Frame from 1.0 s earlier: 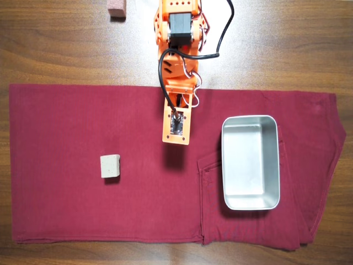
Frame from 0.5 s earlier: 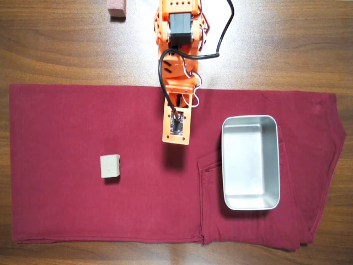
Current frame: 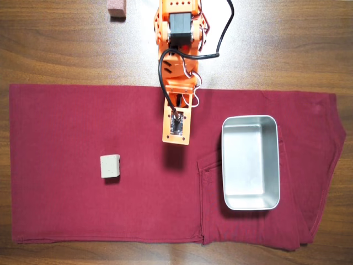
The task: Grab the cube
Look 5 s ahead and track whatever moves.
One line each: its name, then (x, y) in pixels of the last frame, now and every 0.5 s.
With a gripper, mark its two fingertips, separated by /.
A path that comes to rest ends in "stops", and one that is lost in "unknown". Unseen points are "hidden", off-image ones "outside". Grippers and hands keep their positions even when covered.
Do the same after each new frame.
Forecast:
beige cube: (110, 166) hidden (110, 166) hidden hidden hidden (239, 179) (234, 179) stops
orange robot gripper: (175, 126)/(179, 126) (129, 150)/(150, 160) (100, 162)/(129, 174) (93, 167)/(115, 177) (120, 171)/(138, 178) (198, 175)/(217, 175) (245, 180)/(276, 171) (207, 185)/(224, 182) (177, 146)/(182, 146) (178, 127)/(182, 127) (178, 127)/(182, 127)

